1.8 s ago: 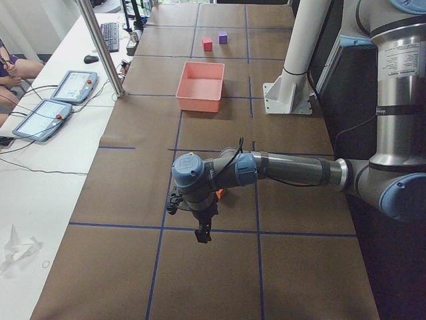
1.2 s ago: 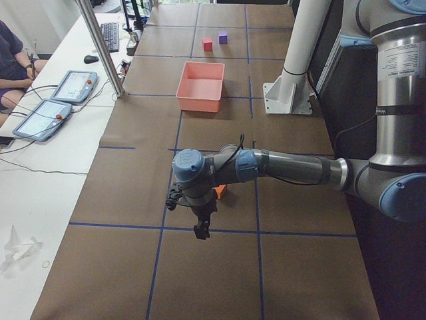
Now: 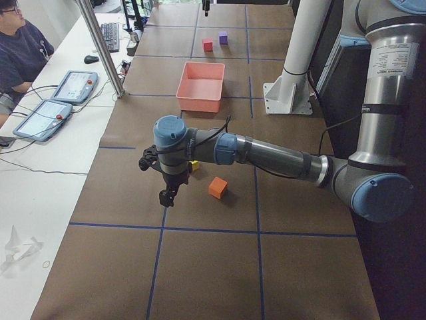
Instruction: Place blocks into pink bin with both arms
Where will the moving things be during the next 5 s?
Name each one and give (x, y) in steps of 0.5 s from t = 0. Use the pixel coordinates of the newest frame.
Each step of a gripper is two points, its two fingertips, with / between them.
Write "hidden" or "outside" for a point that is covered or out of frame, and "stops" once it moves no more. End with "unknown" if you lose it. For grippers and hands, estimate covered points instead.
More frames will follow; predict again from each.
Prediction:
red cube: (207, 44) (207, 44) (207, 44) (207, 44) (203, 44) (200, 44) (196, 43) (199, 62) (201, 78) (198, 82) (196, 84)
robot's left gripper: (171, 204)/(185, 184) (170, 204)/(184, 184) (170, 204)/(184, 184) (170, 203)/(184, 183) (170, 203)/(184, 183) (170, 201)/(184, 182) (170, 201)/(184, 181) (169, 200)/(183, 181) (169, 195)/(183, 176) (171, 187)/(186, 170) (174, 172)/(189, 157)
robot's right gripper: (207, 17)/(205, 11) (206, 36)/(204, 30) (208, 43)/(206, 36) (210, 47)/(208, 40) (211, 48)/(209, 42) (208, 46)/(207, 42) (199, 47)/(200, 43) (200, 58)/(203, 54) (201, 64)/(206, 56) (193, 47)/(196, 40) (188, 25)/(188, 18)

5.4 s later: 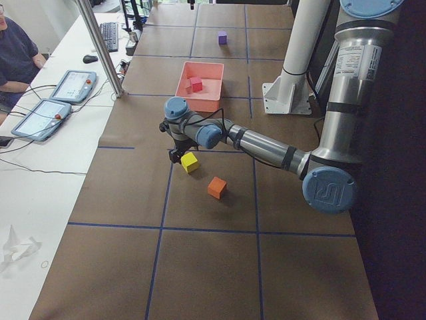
yellow cube: (190, 163) (190, 163) (190, 163) (190, 163) (190, 163) (190, 163) (190, 163) (190, 151) (188, 130) (187, 110) (196, 104)
robot's left gripper: (181, 163)/(196, 151) (181, 164)/(196, 154) (182, 162)/(197, 152) (185, 161)/(199, 151) (181, 163)/(195, 153) (180, 164)/(194, 154) (184, 166)/(198, 156) (188, 167)/(199, 160) (187, 151)/(195, 145) (184, 116)/(191, 110) (198, 87)/(202, 80)
robot's right gripper: (194, 11)/(190, 5) (203, 1)/outside (206, 0)/outside stops

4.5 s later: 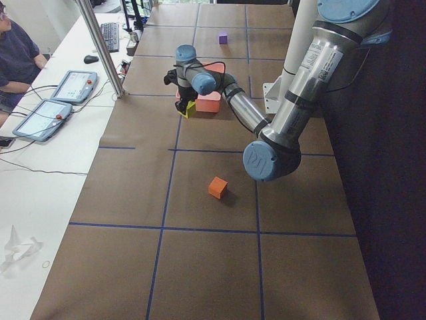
yellow cube: (187, 109) (197, 103) (207, 98) (214, 94) (214, 94) (214, 94) (214, 94) (214, 94) (214, 94) (214, 94) hidden
robot's left gripper: (185, 114)/(192, 108) (199, 86)/(203, 79) (210, 78)/(215, 68) (211, 81)/(216, 71) (211, 84)/(216, 74) (212, 85)/(216, 75) (212, 85)/(216, 75) (212, 87)/(216, 77) (212, 88)/(216, 78) (212, 89)/(216, 79) (206, 101)/(215, 92)
robot's right gripper: (207, 1)/outside (207, 1)/outside (209, 1)/outside (213, 8)/(211, 3) (222, 22)/(220, 17) (228, 31)/(226, 25) (228, 37)/(226, 30) (227, 41)/(224, 34) (226, 42)/(224, 38) (223, 40)/(221, 36) (211, 43)/(211, 38)

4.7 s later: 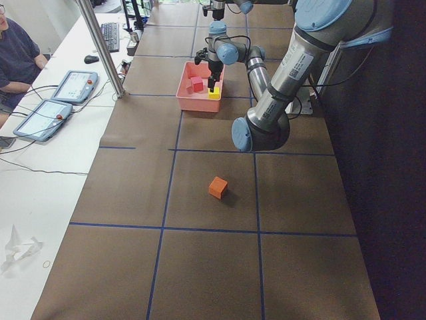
orange cube: (218, 187) (218, 187) (218, 187) (218, 187) (218, 187) (218, 187) (218, 187) (218, 187) (218, 187) (218, 180) (212, 154)
robot's left gripper: (211, 92)/(217, 82) (200, 109)/(211, 100) (190, 132)/(204, 123) (196, 150)/(210, 140) (204, 173)/(218, 162) (206, 184)/(216, 170) (207, 188)/(216, 173) (208, 192)/(217, 177) (212, 195)/(221, 180) (216, 189)/(222, 179) (212, 166)/(218, 157)
robot's right gripper: (218, 40)/(217, 36) (211, 47)/(211, 42) (212, 63)/(214, 57) (214, 59)/(216, 51) (210, 46)/(210, 37) (209, 42)/(209, 34) (209, 42)/(209, 34) (210, 43)/(209, 34) (210, 43)/(209, 35) (209, 42)/(208, 33) (205, 30)/(203, 23)

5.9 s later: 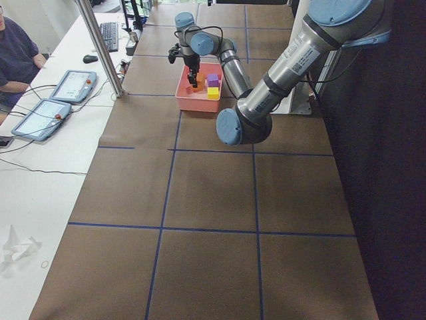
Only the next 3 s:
orange cube: (198, 82) (198, 89) (197, 93) stops
robot's left gripper: (196, 90)/(198, 82) (194, 80)/(196, 70) (188, 99)/(194, 88) (167, 142)/(179, 130) (173, 207)/(185, 187) (191, 233)/(200, 211) (193, 236)/(202, 213)
robot's right gripper: (210, 8)/(206, 2) (213, 6)/(208, 0) (216, 6)/(212, 1) (223, 4)/outside (227, 2)/outside stops

